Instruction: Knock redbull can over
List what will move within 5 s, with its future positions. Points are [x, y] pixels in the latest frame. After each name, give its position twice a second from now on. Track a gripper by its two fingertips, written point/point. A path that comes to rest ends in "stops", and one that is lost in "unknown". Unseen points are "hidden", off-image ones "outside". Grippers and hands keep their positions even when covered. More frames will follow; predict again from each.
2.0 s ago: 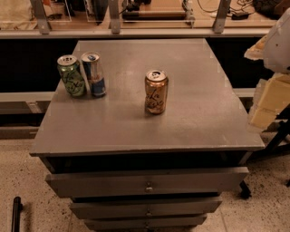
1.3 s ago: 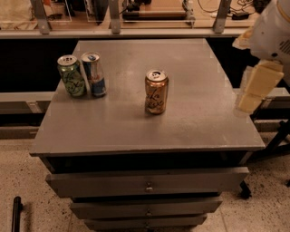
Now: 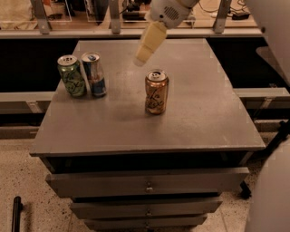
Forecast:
robot gripper: [137, 64]/[145, 17] [118, 71]/[131, 27] [106, 77]/[117, 34] [102, 81]/[110, 36] [102, 82]/[109, 36] [102, 83]/[110, 36] [100, 83]/[109, 36] [100, 85]/[109, 40] [100, 88]/[109, 44] [97, 91]/[103, 48] [92, 93]/[94, 52]

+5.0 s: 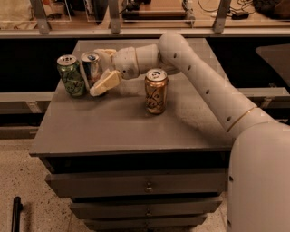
blue and silver Red Bull can: [94, 74] [93, 74] [92, 72] [90, 70] [90, 66] [89, 61] [89, 55] [92, 45] [97, 33] [115, 26] [119, 24]
robot gripper: [92, 93]/[94, 52] [89, 91]/[93, 53] [84, 85]/[88, 58] [83, 81]/[87, 60] [82, 76]/[86, 57] [82, 71]/[85, 52] [81, 65]/[85, 47] [86, 56]/[89, 38] [91, 45]/[93, 27] [107, 38]/[110, 21] [111, 35]/[114, 19]

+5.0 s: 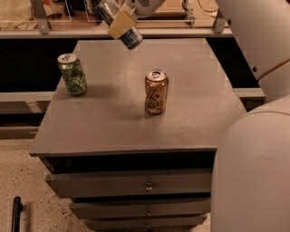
blue and silver Red Bull can: [119, 24] [127, 31] [137, 38] [144, 46] [141, 57] [134, 64] [125, 70] [121, 72] [119, 73] [124, 90] [126, 96]
robot gripper: [111, 35]/[114, 19] [119, 43]/[122, 27] [130, 50]/[133, 33] [138, 59]/[141, 41] [137, 69]/[139, 51] [132, 77]/[133, 58] [126, 83]/[126, 65] [123, 85]/[122, 67] [121, 87]/[118, 68] [127, 93]/[109, 59] [129, 95]/[106, 57]

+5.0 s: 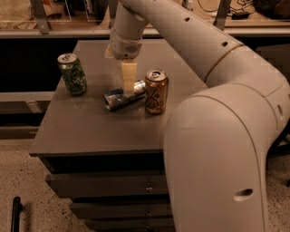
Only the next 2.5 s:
robot gripper: [129, 95]/[106, 57] [130, 91]/[110, 53] [135, 82]/[117, 43] [136, 77]/[122, 35] [137, 72]/[127, 27] [138, 68]/[130, 22]

